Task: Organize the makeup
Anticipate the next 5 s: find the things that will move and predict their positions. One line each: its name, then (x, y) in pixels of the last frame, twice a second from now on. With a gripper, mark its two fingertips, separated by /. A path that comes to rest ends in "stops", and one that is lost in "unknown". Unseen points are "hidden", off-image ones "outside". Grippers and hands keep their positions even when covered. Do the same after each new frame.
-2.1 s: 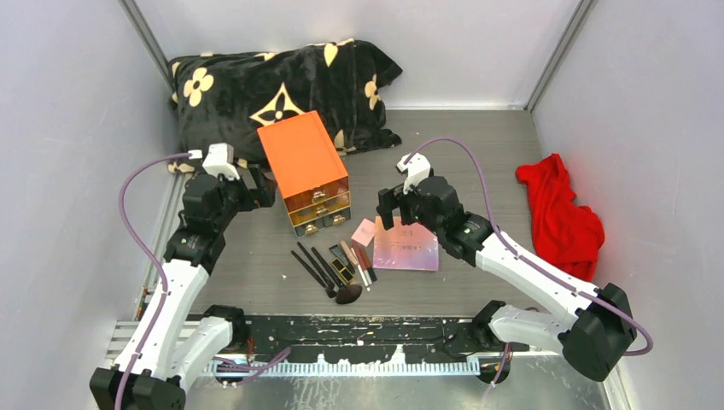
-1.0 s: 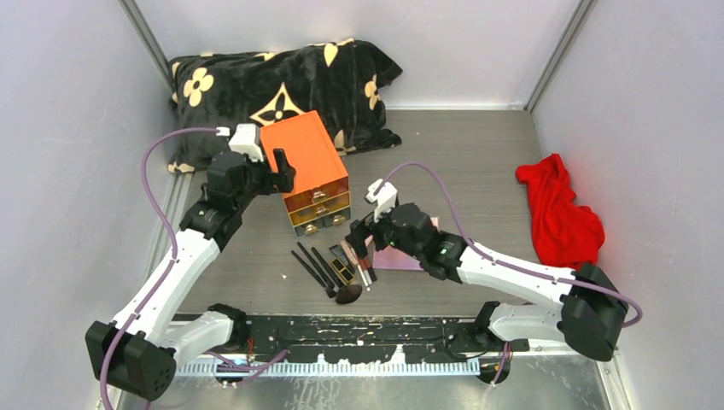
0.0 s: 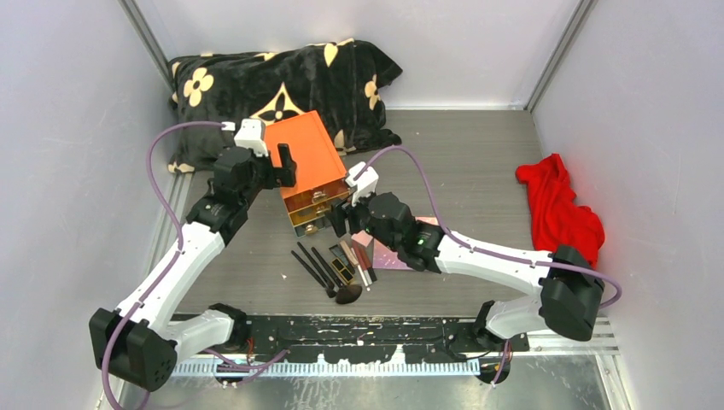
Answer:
clear organizer drawer: (315, 188) (315, 188) (315, 188) (315, 188) (315, 188) (315, 188) (316, 190) (318, 196) (321, 200) stops
robot's right gripper: (326, 212)/(346, 198) (320, 218)/(343, 201) (306, 206)/(330, 189) (308, 206)/(332, 190) (310, 206)/(333, 191) (313, 201)/(328, 191) (315, 202)/(327, 194) (320, 210)/(332, 202) (339, 221)/(342, 219) (336, 234)/(347, 225) (316, 220)/(334, 207)

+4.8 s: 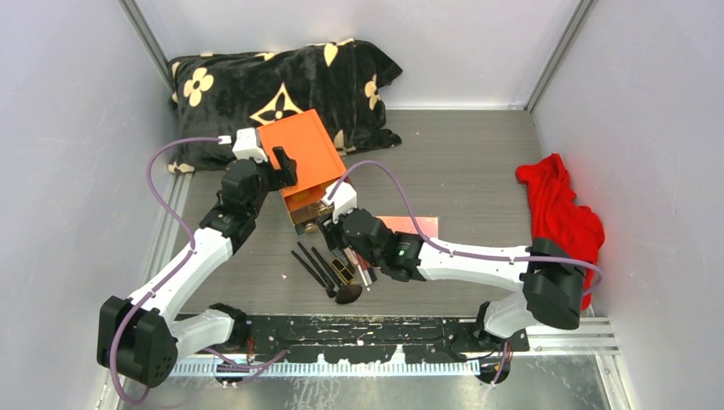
robot's right gripper: (321, 225)/(336, 214) (315, 216)/(333, 204) (318, 211)/(331, 203) (322, 218)/(335, 210) (328, 226)/(340, 218) (334, 235)/(347, 226) (345, 243)/(361, 230) (363, 243)/(385, 227) (368, 278)/(383, 266) (346, 293)/(360, 278) (339, 284)/(352, 272)

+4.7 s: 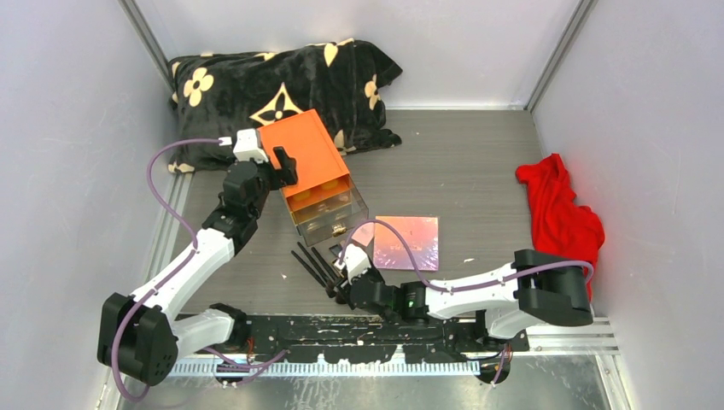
black and gold lipstick: (343, 271) (343, 271) (342, 271) (340, 271) (341, 270) (347, 267) (350, 247) (348, 222) (344, 206) hidden hidden
robot's right gripper: (342, 285)/(357, 272) (340, 281)/(353, 269) (342, 278)/(354, 269) (343, 282)/(353, 274) (345, 280)/(352, 275) (351, 279)/(358, 273) (359, 258)/(367, 252) (353, 234)/(361, 227) (348, 207)/(356, 201) (335, 204)/(342, 198) (328, 208)/(346, 194)

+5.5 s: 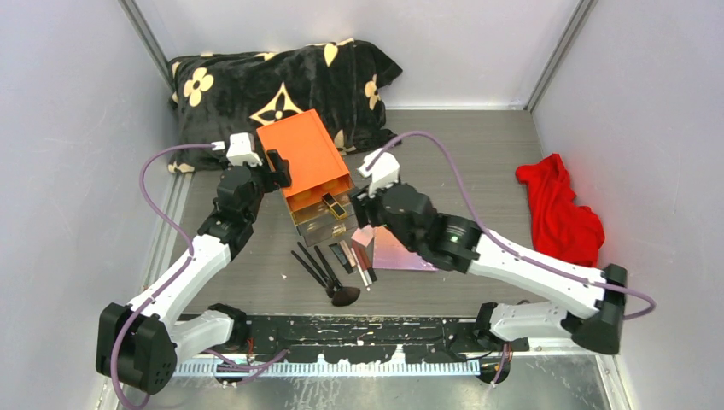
black rectangular makeup tube: (342, 257) (342, 257) (342, 257) (342, 257) (342, 257) (342, 257) (342, 257) (343, 258) (343, 251) (339, 236) (332, 209)
robot's right gripper: (352, 198)/(373, 185) (377, 250)/(393, 240) (359, 274)/(373, 264) (346, 275)/(359, 265) (336, 276)/(349, 266) (335, 272)/(349, 263) (342, 267)/(353, 261) (346, 268)/(351, 265) (356, 277)/(361, 273) (346, 248)/(351, 243) (333, 226)/(339, 222)

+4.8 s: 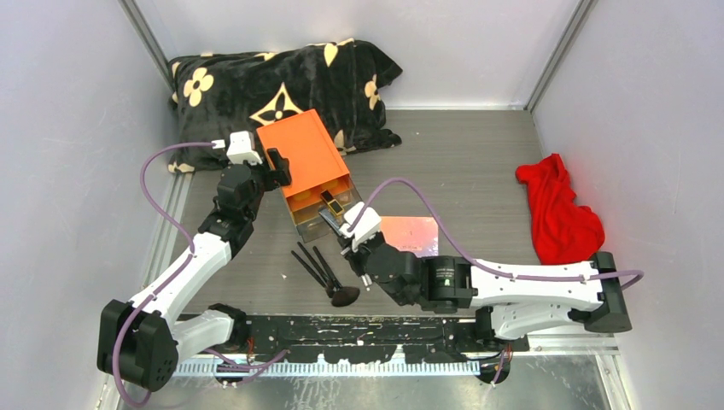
black rectangular makeup tube: (331, 222) (334, 187) (330, 192) (327, 197) (324, 202) stops
robot's right gripper: (340, 238)/(345, 233) (340, 203)/(345, 199) (333, 207)/(340, 202) (335, 207)/(350, 197) (365, 216)/(381, 207) (373, 259)/(386, 250) (347, 265)/(359, 256) (340, 262)/(353, 254) (340, 254)/(352, 248) (336, 252)/(343, 249) (340, 257)/(350, 252)

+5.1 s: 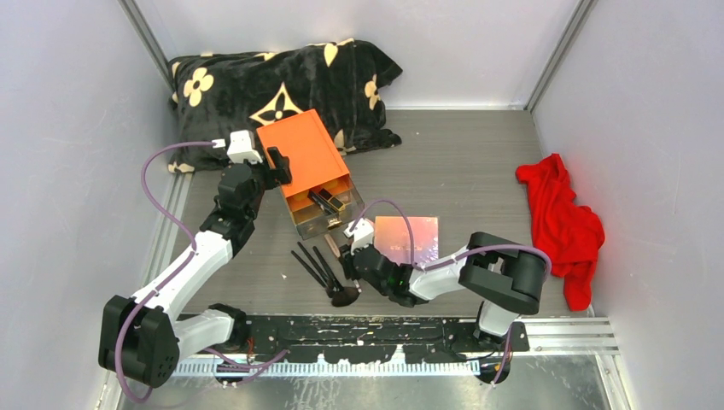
robot's right gripper: (339, 258)/(349, 252) (333, 261)/(343, 254) (334, 257)/(344, 251) (331, 253)/(342, 246) (336, 252)/(350, 245) (339, 252)/(348, 247) (337, 251)/(354, 242) (331, 253)/(346, 244) (336, 252)/(344, 247) (351, 248)/(359, 244) (350, 253)/(366, 243)

